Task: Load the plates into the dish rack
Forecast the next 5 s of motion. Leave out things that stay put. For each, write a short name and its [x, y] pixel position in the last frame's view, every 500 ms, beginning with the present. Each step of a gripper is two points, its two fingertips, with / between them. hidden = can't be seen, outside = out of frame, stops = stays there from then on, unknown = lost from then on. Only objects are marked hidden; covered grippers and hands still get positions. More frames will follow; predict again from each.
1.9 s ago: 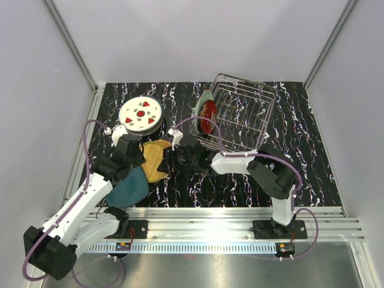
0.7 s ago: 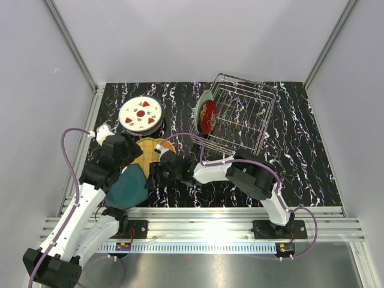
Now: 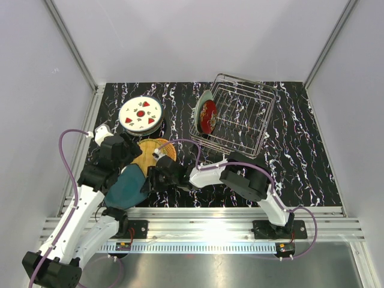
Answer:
teal square plate: [126, 187] [126, 186] [136, 185] [153, 186] [178, 186] [188, 187] [190, 188] [190, 188] [190, 188] [191, 187] [190, 185]
yellow woven plate with green rim: [150, 158] [152, 159] [154, 159] [156, 158] [158, 156] stops
robot's left gripper: [122, 156]/[137, 146] [121, 157]/[137, 146] [115, 152]/[131, 140] [112, 154]/[129, 141] [126, 166]/[141, 155] [141, 171]/[154, 163] [154, 177]/[168, 171] [158, 181]/[172, 175] [163, 184]/[176, 179] [168, 182]/[180, 178] [167, 180]/[177, 178]
robot's right gripper: [142, 192]/[147, 192] [145, 190]/[146, 190] [152, 184]/[153, 184] [170, 181]/[170, 181] [197, 178]/[197, 178] [212, 188]/[212, 188] [210, 187]/[211, 187] [210, 187]/[215, 188] [209, 187]/[213, 188] [207, 187]/[211, 188] [202, 187]/[209, 187]

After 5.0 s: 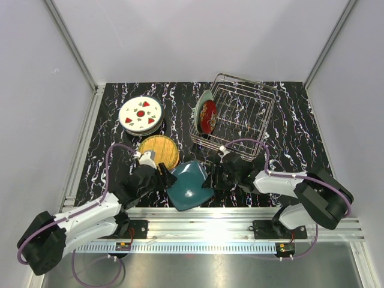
teal square plate: [190, 185] [189, 180] [192, 181] [195, 184] [194, 184] [190, 170] [197, 141] [211, 112] hidden hidden hidden
robot's left gripper: [167, 180]/[177, 178] [170, 170]/[178, 169] [183, 166]/[188, 166] [185, 177]/[189, 177] [180, 171]/[180, 171] [176, 164]/[176, 164] [187, 120]/[188, 120] [209, 98]/[210, 98] [214, 97]/[214, 97] stops
robot's right gripper: [202, 187]/[209, 187] [199, 187]/[208, 187] [200, 187]/[208, 188] [204, 188]/[214, 189] [205, 182]/[217, 182] [210, 177]/[223, 176] [234, 146]/[237, 145] [246, 145]/[250, 145] stops

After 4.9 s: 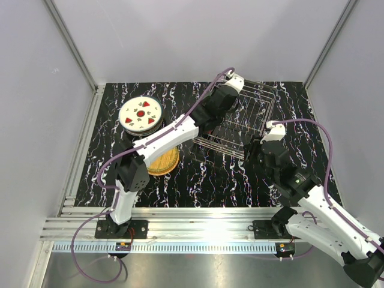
robot's left gripper: [215, 99]/[215, 99] [211, 101]/[211, 101] [213, 107]/[214, 107] [205, 99]/[216, 105] [195, 79]/[214, 85] [140, 109]/[165, 111] [102, 134]/[127, 129] [100, 136]/[125, 129] stops
robot's right gripper: [245, 146]/[252, 147] [244, 146]/[253, 147] [243, 146]/[255, 147] [242, 145]/[256, 147] [238, 148]/[252, 148] [215, 152]/[223, 151] [188, 152]/[194, 151] [175, 150]/[181, 150] [172, 153]/[178, 153] [168, 153]/[175, 154] [172, 153]/[174, 153]

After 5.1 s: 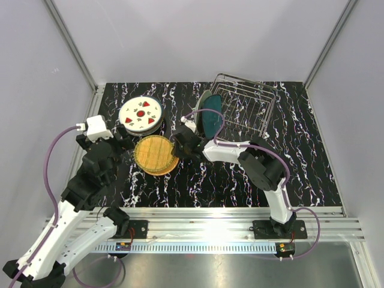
yellow woven plate with green rim: [154, 154] [161, 157] [173, 162] [180, 166] [186, 167] [188, 167] [188, 167] [188, 166] [190, 165] [190, 159] [179, 144]
robot's left gripper: [100, 136]/[125, 129] [102, 136]/[127, 130] [112, 135]/[137, 131] [137, 138]/[160, 141] [147, 143]/[168, 147] [154, 145]/[174, 149] [162, 157]/[181, 158] [169, 166]/[186, 165] [175, 166]/[178, 166] [179, 157]/[179, 157] [164, 149]/[164, 149]
robot's right gripper: [174, 153]/[174, 153] [179, 153]/[179, 153] [193, 158]/[193, 158] [202, 165]/[202, 165] [205, 166]/[208, 167] [207, 167]/[210, 168] [206, 167]/[208, 167] [206, 166]/[208, 166] [207, 164]/[209, 165] [208, 164]/[213, 165] [212, 158]/[219, 159]

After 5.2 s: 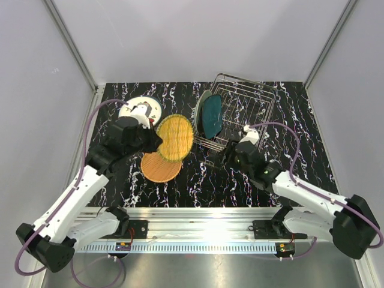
yellow woven plate with green rim: [175, 138] [203, 117] [212, 110] [216, 107] [218, 111] [218, 115] [218, 116] [218, 118] [219, 117] [220, 118] [221, 119]
robot's left gripper: [162, 140]/[162, 140] [188, 117]/[189, 117] [210, 99]/[211, 99] [210, 106]/[210, 106] [212, 111]/[212, 111] [211, 114]/[214, 115] [210, 114]/[214, 115] [214, 114]/[214, 114] [215, 113]/[215, 114] [216, 112]/[216, 112] [218, 113]/[222, 114]
robot's right gripper: [219, 154]/[228, 155] [247, 151]/[250, 152] [253, 155]/[253, 155] stops

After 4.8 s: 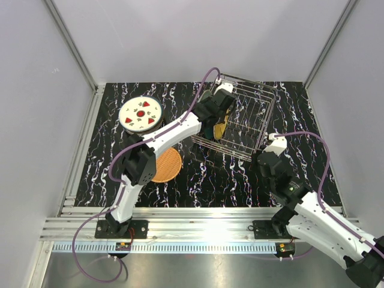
robot's left gripper: [217, 115]/[218, 115] [217, 115]/[221, 116] [212, 116]/[217, 118] [207, 115]/[218, 118] [200, 103]/[215, 106] [149, 142]/[167, 139] [136, 169]/[152, 158] [141, 170]/[153, 159] [149, 167]/[151, 165] [148, 162]/[148, 161] [147, 159]/[147, 159]
robot's right gripper: [253, 155]/[253, 155] [253, 155]/[253, 155] [252, 155]/[252, 155] [251, 155]/[251, 155] [249, 155]/[253, 156] [245, 156]/[249, 157] [240, 158]/[247, 159] stops

